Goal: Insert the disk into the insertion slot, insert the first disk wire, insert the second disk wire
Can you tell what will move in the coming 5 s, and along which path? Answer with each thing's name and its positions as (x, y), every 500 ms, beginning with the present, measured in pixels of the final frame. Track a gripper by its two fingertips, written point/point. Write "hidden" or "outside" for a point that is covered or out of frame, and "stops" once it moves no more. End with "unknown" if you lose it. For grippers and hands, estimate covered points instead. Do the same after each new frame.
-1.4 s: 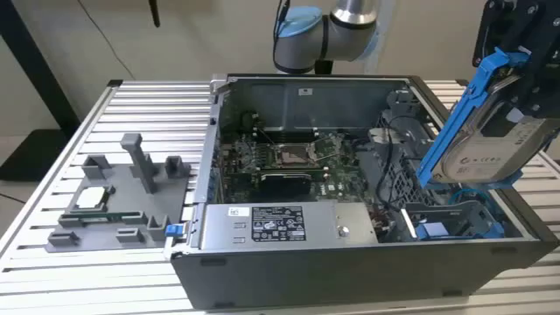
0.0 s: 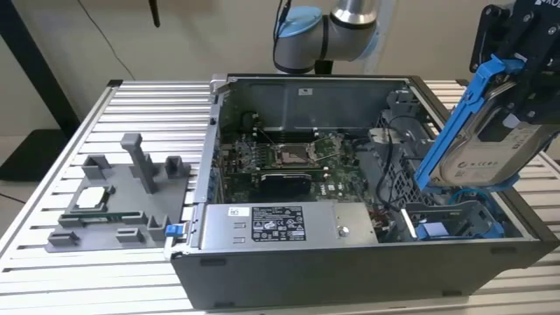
hard disk in blue caddy: (493, 130) (491, 134) (489, 138) (487, 142) (485, 146) (483, 151) (482, 154) (480, 157) (478, 160) stops
gripper: (481, 132)/(481, 132) (479, 136)/(479, 136) (477, 141)/(477, 141) (476, 145)/(476, 145) (475, 148)/(475, 148) (474, 152)/(474, 152) (472, 154)/(472, 154) (469, 157)/(469, 157) (467, 159)/(467, 159) stops

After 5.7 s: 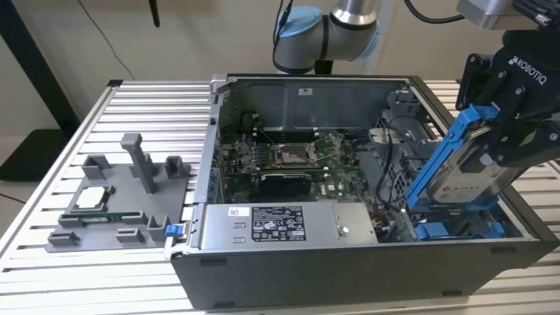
hard disk in blue caddy: (476, 163) (476, 163) (476, 165) (476, 167) (475, 169) (475, 172) (475, 174) stops
gripper: (464, 163)/(464, 163) (464, 163)/(464, 163) (465, 167)/(465, 167) (466, 168)/(466, 168) (465, 170)/(465, 170) (465, 172)/(465, 172) (463, 172)/(463, 172) stops

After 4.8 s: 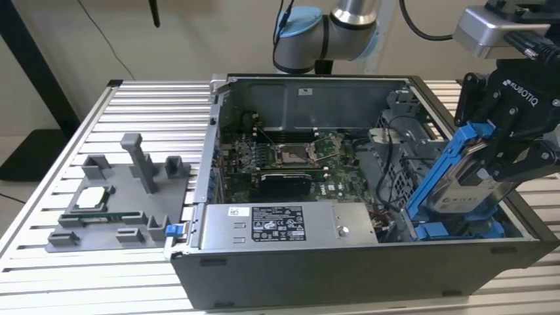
hard disk in blue caddy: (474, 177) (473, 179) (472, 182) (471, 185) (470, 187) (470, 187) (469, 189) (469, 191) (468, 192) (467, 195) (466, 197)
gripper: (462, 176)/(462, 176) (461, 178)/(461, 178) (459, 181)/(459, 181) (456, 185)/(456, 185) (455, 187)/(455, 187) (455, 187)/(455, 187) (455, 187)/(455, 187) (453, 189)/(453, 189) (451, 192)/(451, 192) (449, 195)/(449, 195) (447, 197)/(447, 197)

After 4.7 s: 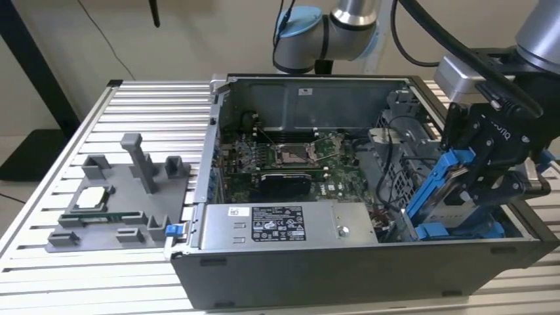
hard disk in blue caddy: (466, 196) (466, 197) (462, 202) (454, 211) (446, 220) (437, 230) stops
gripper: (448, 196)/(448, 196) (447, 197)/(447, 197) (447, 198)/(447, 198) (437, 165)/(470, 222) (438, 164)/(471, 220) (439, 161)/(473, 217) (441, 155)/(477, 211) (441, 150)/(477, 205) (441, 146)/(477, 200) (440, 142)/(474, 196) (440, 139)/(474, 192)

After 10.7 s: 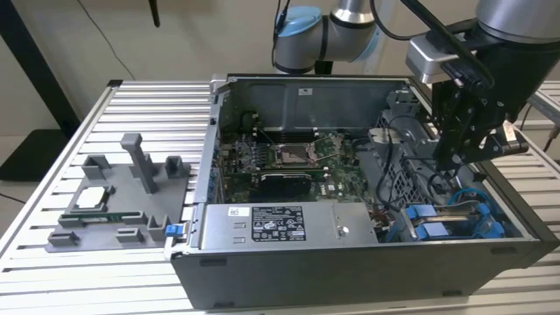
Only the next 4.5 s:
gripper: (431, 133)/(468, 182) (431, 133)/(467, 182) (432, 133)/(468, 182) (431, 134)/(467, 184) (444, 164)/(444, 164) (444, 164)/(444, 164) (445, 164)/(445, 164) (447, 166)/(447, 166) (452, 167)/(452, 167) (456, 170)/(456, 170)

